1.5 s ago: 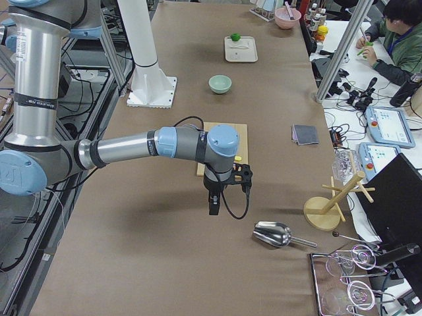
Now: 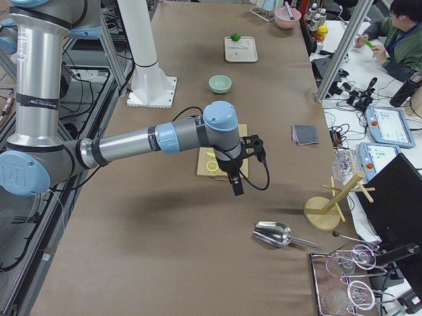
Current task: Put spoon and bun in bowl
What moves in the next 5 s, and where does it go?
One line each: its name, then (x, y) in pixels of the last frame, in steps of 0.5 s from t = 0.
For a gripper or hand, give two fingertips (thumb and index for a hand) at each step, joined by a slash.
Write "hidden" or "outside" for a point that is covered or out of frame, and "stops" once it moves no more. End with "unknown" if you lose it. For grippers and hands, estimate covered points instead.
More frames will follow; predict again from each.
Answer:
white spoon: (239, 47) (239, 47) (239, 47) (239, 47) (239, 47) (239, 47) (239, 47) (240, 48) (240, 57) (237, 65) (230, 73)
left gripper: (239, 195)/(238, 193) (241, 183)/(239, 182) (242, 172)/(240, 170) (243, 162)/(241, 161) stops
right gripper: outside outside outside (244, 34)/(244, 32) (242, 46)/(242, 44) (244, 49)/(244, 47) (244, 49)/(244, 47) (245, 50)/(245, 49) (247, 59)/(247, 57) (244, 66)/(243, 65) (236, 73)/(235, 71)
hand on the right: (375, 47)/(371, 49) (375, 48)/(371, 50) (375, 50)/(371, 52) (377, 50)/(372, 53) (380, 48)/(376, 52) (381, 47)/(377, 51) (381, 47)/(377, 52) (380, 49)/(375, 53) (377, 51)/(372, 55) (375, 53)/(370, 57) (374, 54)/(369, 58)

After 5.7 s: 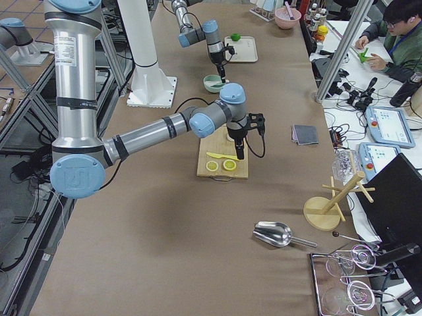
white bun: (233, 136) (233, 136) (233, 136) (233, 136) (233, 136) (233, 136) (233, 136) (231, 127) (227, 105) (223, 84) (220, 81)
left gripper: (241, 159)/(239, 158) (242, 157)/(240, 156) (242, 154)/(240, 153) (238, 147)/(236, 145) (234, 140)/(231, 137) (233, 137)/(230, 135) (233, 136)/(230, 134) (232, 126)/(228, 124) (228, 104)/(223, 102) (224, 83)/(219, 80) (229, 82)/(225, 79)
right gripper: (224, 82)/(224, 81) (229, 73)/(229, 71) (235, 63)/(234, 61) (240, 49)/(240, 47) (245, 35)/(246, 33) (247, 30)/(248, 28) stops
hand on the right: (373, 55)/(367, 59) (371, 57)/(365, 60) (369, 59)/(363, 61) (370, 60)/(364, 62) (371, 62)/(365, 64) (371, 63)/(365, 64) (372, 63)/(367, 62) (373, 59)/(369, 57) (373, 49)/(369, 50) (373, 39)/(369, 42) (372, 38)/(368, 41)

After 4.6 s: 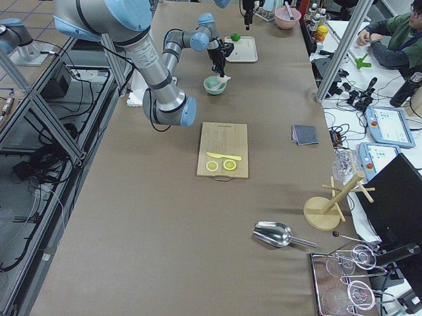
white bun: (222, 78) (219, 82) (215, 85) (213, 88) hidden (213, 88) stops
left gripper: (223, 77)/(218, 74) (232, 83)/(228, 80) (240, 90)/(238, 87) (252, 105)/(252, 102) (265, 146)/(268, 143) (251, 194)/(257, 192) (245, 212)/(250, 209) (238, 229)/(242, 226) (234, 231)/(237, 228) (230, 231)/(233, 229) (226, 232)/(228, 229)
right gripper: (247, 30)/(248, 28) (248, 27)/(249, 25) (250, 24)/(250, 22) (251, 22)/(251, 20) outside outside outside outside outside outside outside

